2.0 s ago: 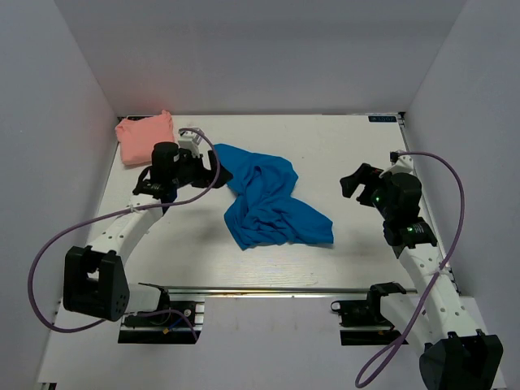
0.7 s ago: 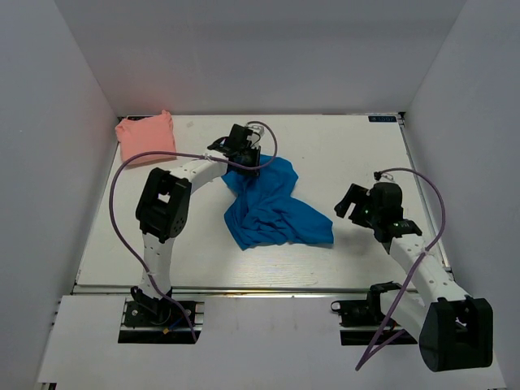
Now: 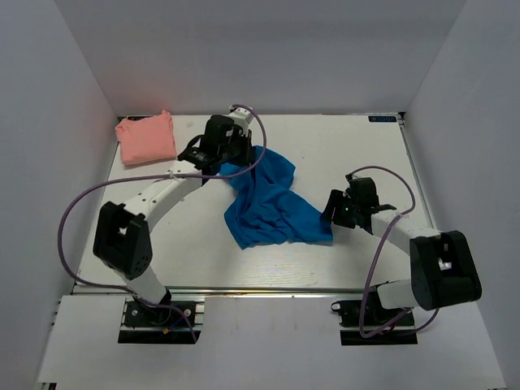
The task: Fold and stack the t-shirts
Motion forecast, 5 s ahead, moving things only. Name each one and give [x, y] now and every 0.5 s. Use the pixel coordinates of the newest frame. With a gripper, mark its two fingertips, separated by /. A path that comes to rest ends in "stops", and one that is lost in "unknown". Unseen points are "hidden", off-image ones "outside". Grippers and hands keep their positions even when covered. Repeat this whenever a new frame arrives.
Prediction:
blue t-shirt: [271, 200] [266, 196] [281, 156] [292, 141] [292, 181] [292, 220] [285, 221] [284, 221] [284, 221] [284, 217] [287, 201]
robot's left gripper: [256, 155]/[256, 155] [247, 143]/[247, 143] [221, 109]/[221, 109] [191, 94]/[191, 94] [156, 107]/[156, 107] [237, 113]/[237, 113] [252, 156]/[252, 156] [232, 136]/[254, 136] [231, 161]/[253, 163] [230, 189]/[251, 190] [236, 233]/[257, 234]
robot's right gripper: [321, 218]/[334, 221] [318, 197]/[318, 197] [373, 117]/[373, 117] [445, 72]/[445, 72] [513, 101]/[513, 101] [391, 103]/[391, 103] [340, 146]/[340, 146] [323, 141]/[345, 146] [327, 196]/[350, 203] [313, 213]/[332, 221] [291, 155]/[310, 159]

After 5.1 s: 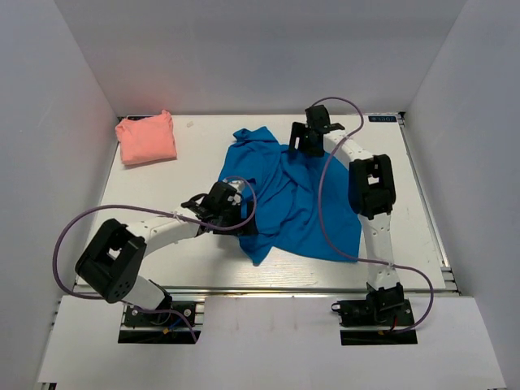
blue t-shirt: [288, 197] [288, 197] [288, 197] [288, 197] [287, 197] [288, 183] [301, 183] [307, 171] [281, 159] [279, 190] [289, 216]
robot's left gripper: [235, 232]/[257, 232] [235, 225]/[257, 230] [244, 255]/[263, 263] [254, 253]/[254, 253] [255, 249]/[255, 249] [252, 204]/[252, 204] [206, 146]/[206, 146] [168, 104]/[168, 104] [74, 66]/[74, 66] [154, 60]/[154, 60] [210, 108]/[210, 108]
robot's right gripper: [290, 152]/[309, 155] [309, 153]/[332, 158] [331, 207]/[354, 217] [336, 242]/[358, 254] [342, 249]/[350, 255] [352, 209]/[352, 209] [414, 155]/[414, 155] [457, 112]/[457, 112] [480, 116]/[480, 116] [426, 118]/[426, 118] [365, 156]/[365, 156]

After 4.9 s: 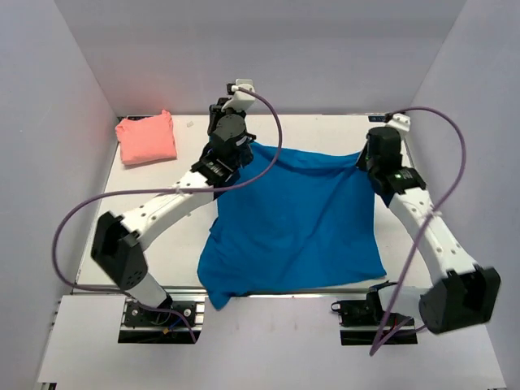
blue t-shirt: [290, 219] [285, 203] [284, 199] [284, 199] [284, 199] [284, 199] [279, 200] [279, 201] [280, 200] [281, 193] [282, 178]
robot's left gripper: [213, 105]/[213, 105] [210, 104]/[210, 104] [205, 107]/[226, 103] [196, 126]/[221, 124] [199, 206]/[218, 206] [214, 209]/[214, 209] [189, 205]/[189, 205] [180, 203]/[204, 197] [208, 167]/[231, 166] [221, 151]/[243, 151] [228, 135]/[249, 134]
robot's right gripper: [367, 156]/[367, 156] [362, 147]/[362, 147] [351, 130]/[370, 137] [357, 149]/[379, 159] [341, 198]/[362, 209] [335, 201]/[355, 211] [338, 198]/[356, 210] [339, 197]/[360, 206] [330, 173]/[352, 178] [324, 160]/[345, 166] [329, 145]/[348, 151]

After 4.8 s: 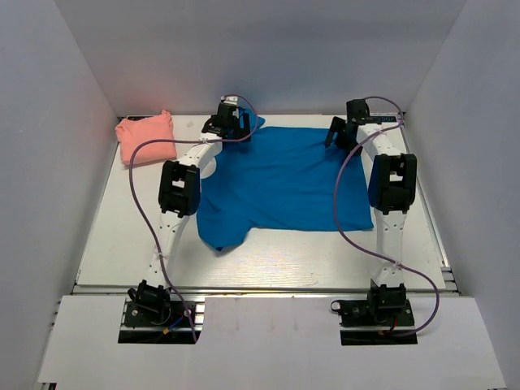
robot's left gripper: [227, 138]/[247, 137] [222, 137]/[244, 137] [215, 215]/[238, 216] [207, 250]/[228, 250] [227, 216]/[227, 216] [237, 179]/[237, 179] [230, 183]/[230, 183] [211, 251]/[216, 251] [206, 237]/[232, 236] [198, 256]/[223, 254] [217, 248]/[226, 246]
robot's right gripper: [328, 148]/[347, 155] [330, 134]/[352, 139] [323, 198]/[346, 203] [321, 196]/[343, 202] [320, 197]/[342, 203] [320, 202]/[341, 208] [321, 206]/[343, 212] [325, 213]/[347, 218] [327, 209]/[351, 214] [352, 216]/[376, 227] [365, 221]/[381, 233]

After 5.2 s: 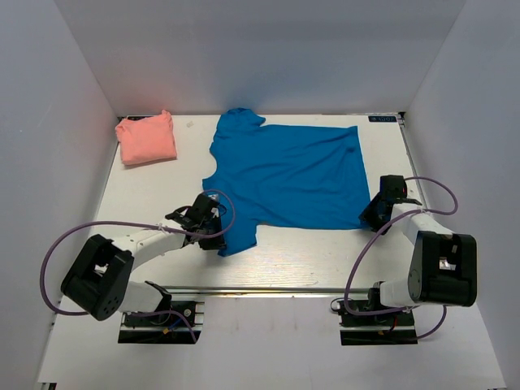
blue t-shirt: [282, 179] [280, 192] [280, 197] [283, 190] [281, 180] stops
robot's left gripper: [225, 247]/[225, 247] [223, 260]/[223, 260] [224, 268]/[224, 268] [242, 215]/[242, 215] [231, 181]/[231, 181] [223, 173]/[223, 173] [215, 167]/[226, 165] [206, 168]/[229, 163] [188, 214]/[212, 208] [195, 215]/[201, 213] [201, 214]/[202, 214]
robot's right gripper: [363, 222]/[373, 229] [367, 228]/[367, 228] [363, 250]/[363, 250] [363, 220]/[363, 220] [367, 198]/[367, 198] [367, 188]/[367, 188] [355, 168]/[371, 177] [346, 178]/[366, 189] [351, 198]/[373, 210] [353, 205]/[371, 216] [357, 210]/[364, 215]

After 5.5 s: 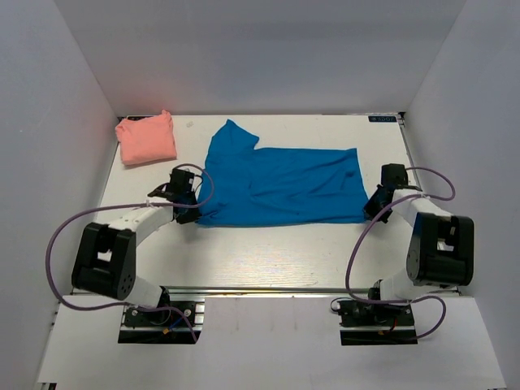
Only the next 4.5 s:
blue t-shirt: [279, 184] [280, 199] [281, 207] [280, 205] [282, 198] [299, 172] [309, 140] [299, 130] [290, 103] [281, 122]
robot's left gripper: [194, 219]/[195, 219] [193, 246]/[194, 246] [193, 228]/[194, 228] [187, 244]/[188, 244] [194, 238]/[194, 238] [197, 171]/[198, 171] [187, 121]/[188, 121] [168, 92]/[169, 92] [174, 66]/[175, 65] [174, 80]/[175, 79]
robot's right gripper: [368, 217]/[368, 217] [377, 238]/[377, 238] [381, 238]/[381, 238] [380, 239]/[380, 239] [384, 216]/[384, 216] [399, 159]/[399, 159] [422, 107]/[422, 107] [440, 92]/[440, 92] [422, 80]/[422, 80] [402, 89]/[402, 89]

